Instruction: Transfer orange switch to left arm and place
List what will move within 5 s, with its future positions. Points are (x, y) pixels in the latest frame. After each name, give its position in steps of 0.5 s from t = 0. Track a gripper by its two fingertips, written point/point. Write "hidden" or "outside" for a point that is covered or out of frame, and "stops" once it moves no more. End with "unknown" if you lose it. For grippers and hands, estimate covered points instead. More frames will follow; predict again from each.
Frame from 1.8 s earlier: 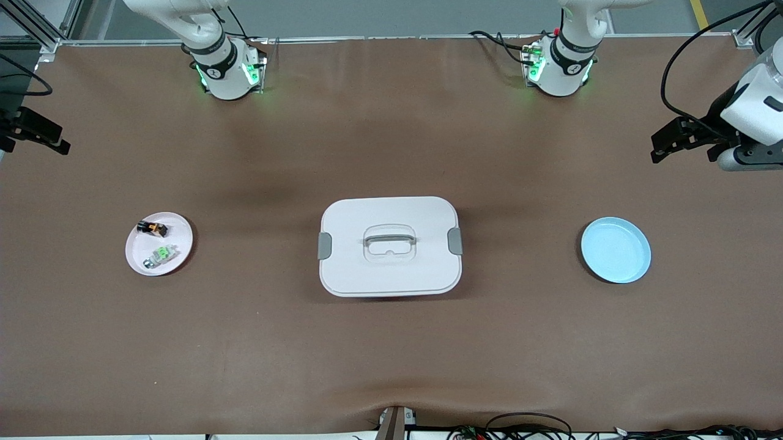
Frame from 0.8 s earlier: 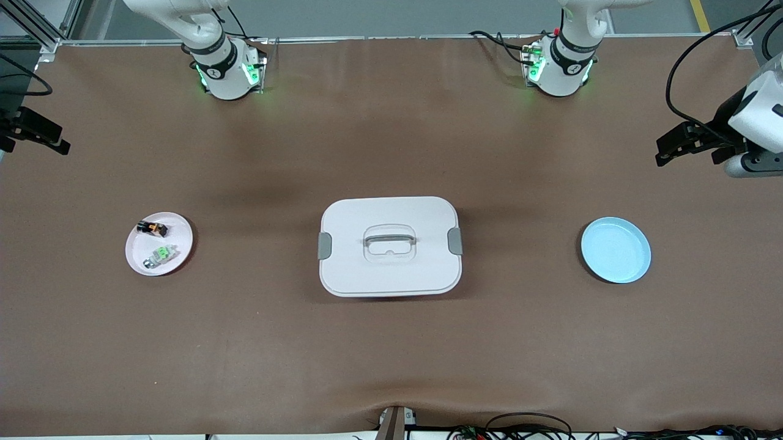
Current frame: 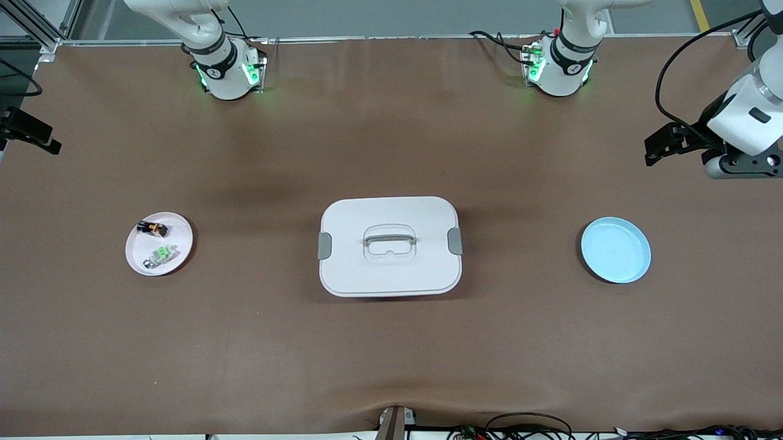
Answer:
robot's left gripper: (649, 161)/(701, 161) (648, 163)/(700, 163) (647, 167)/(698, 167) (643, 173)/(694, 173) (645, 173)/(696, 173) (645, 173)/(696, 173) (642, 176)/(692, 176) stops
robot's right gripper: (7, 146)/(58, 150) outside/(50, 148) (1, 166)/(54, 174) (41, 188)/(86, 194) (74, 196)/(114, 201) (94, 210)/(130, 215) (116, 223)/(149, 228) (124, 227)/(156, 232) (131, 227)/(162, 232) stops

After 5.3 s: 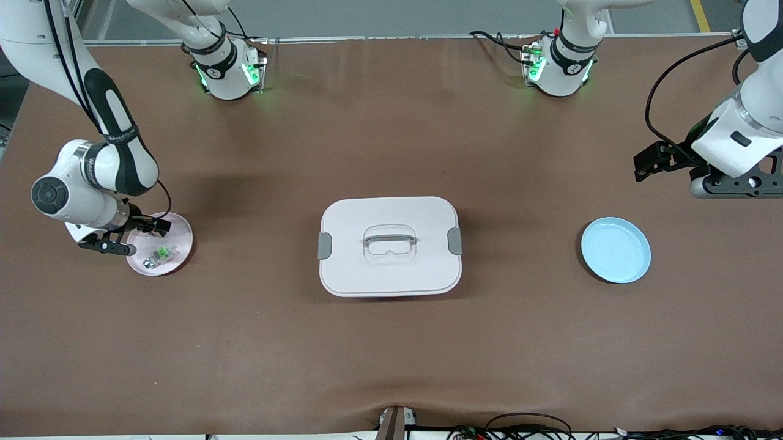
orange and black switch: (152, 229) (152, 229) (152, 229) (146, 212) (153, 184) (215, 161) (276, 145) (319, 144) (360, 154) (395, 162) (424, 168)
robot's left gripper: (639, 177)/(689, 177) (639, 177)/(689, 177) (639, 177)/(689, 177) (639, 177)/(689, 177) (639, 177)/(689, 177) (637, 177)/(687, 177) (623, 174)/(673, 176) (595, 167)/(644, 173) (534, 149)/(580, 154) (495, 143)/(537, 146) (462, 135)/(504, 140)
robot's right gripper: (136, 222)/(166, 228) (140, 223)/(165, 228) (141, 224)/(164, 228) (133, 204)/(157, 208) (128, 172)/(157, 179) (200, 145)/(228, 158) (265, 115)/(289, 134) (311, 118)/(330, 140) (353, 128)/(369, 154) (390, 142)/(401, 171) (430, 146)/(438, 176)

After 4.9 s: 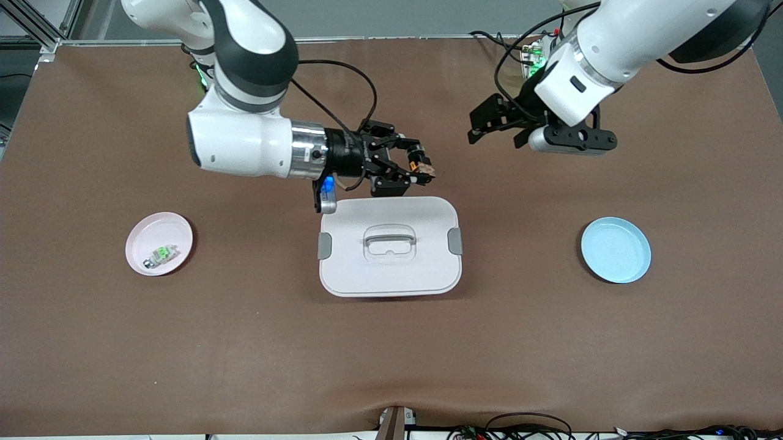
orange and black switch: (422, 169) (429, 167) (436, 165) (443, 164) (443, 164) (443, 164) (443, 164) (449, 171) (481, 186) (526, 204) (571, 222)
robot's left gripper: (473, 138)/(515, 142) (450, 134)/(492, 141) (443, 144)/(482, 154) (439, 155)/(473, 164) (432, 156)/(464, 164) (430, 157)/(454, 163) (431, 158)/(448, 162) (433, 158)/(449, 163) (462, 177)/(479, 180) (537, 203)/(554, 205) (576, 222)/(594, 227)
robot's right gripper: (420, 146)/(428, 176) (443, 142)/(451, 171) (443, 142)/(451, 172) (443, 142)/(451, 172) (443, 142)/(451, 172) (443, 142)/(451, 172) (442, 143)/(450, 172) (441, 142)/(450, 174) (436, 140)/(445, 181) (426, 136)/(438, 175) (373, 125)/(395, 152)

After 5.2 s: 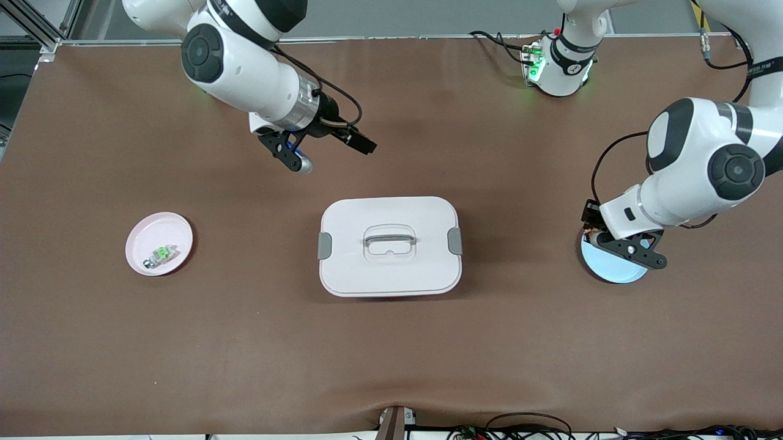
orange and black switch: (591, 230) hidden hidden hidden hidden hidden hidden hidden (619, 253) stops
robot's left gripper: (587, 225)/(604, 232) (602, 232)/(616, 242) (623, 243)/(634, 256) (621, 248)/(627, 263) (617, 248)/(619, 263) (620, 247)/(621, 261) (620, 241)/(624, 273) (623, 237)/(642, 270) (632, 238)/(665, 263) (625, 223)/(669, 236) (630, 207)/(676, 207)
robot's right gripper: (343, 127)/(372, 148) (289, 138)/(324, 150) (214, 153)/(253, 159) (135, 174)/(175, 175) (80, 191)/(123, 193) (54, 196)/(99, 199) (54, 196)/(99, 199) (52, 196)/(97, 200) (52, 196)/(97, 200) (52, 197)/(98, 201) (38, 194)/(84, 198)

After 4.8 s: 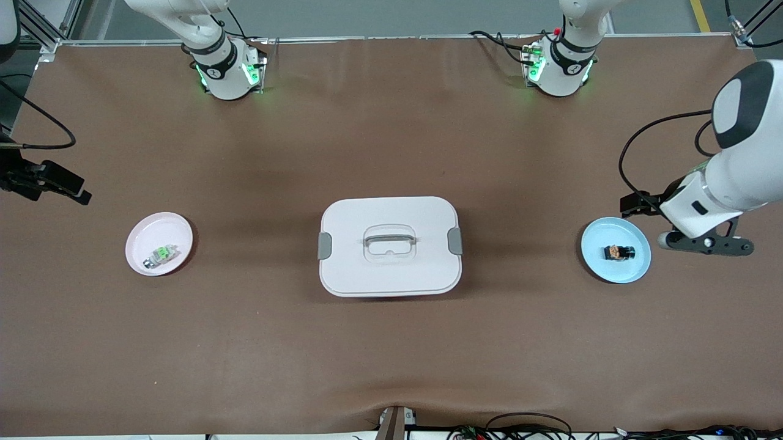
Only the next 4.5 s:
robot's left gripper: (625, 213)/(671, 218) (644, 206)/(693, 204) (662, 199)/(715, 197) (652, 175)/(701, 173) (642, 154)/(692, 153) (644, 153)/(694, 152) (643, 152)/(693, 151) (644, 147)/(694, 146) (646, 141)/(697, 140) (654, 139)/(706, 138)
robot's right gripper: (41, 196)/(87, 200) (37, 193)/(83, 197) (36, 188)/(83, 193) (51, 168)/(96, 172) (49, 147)/(95, 151) stops

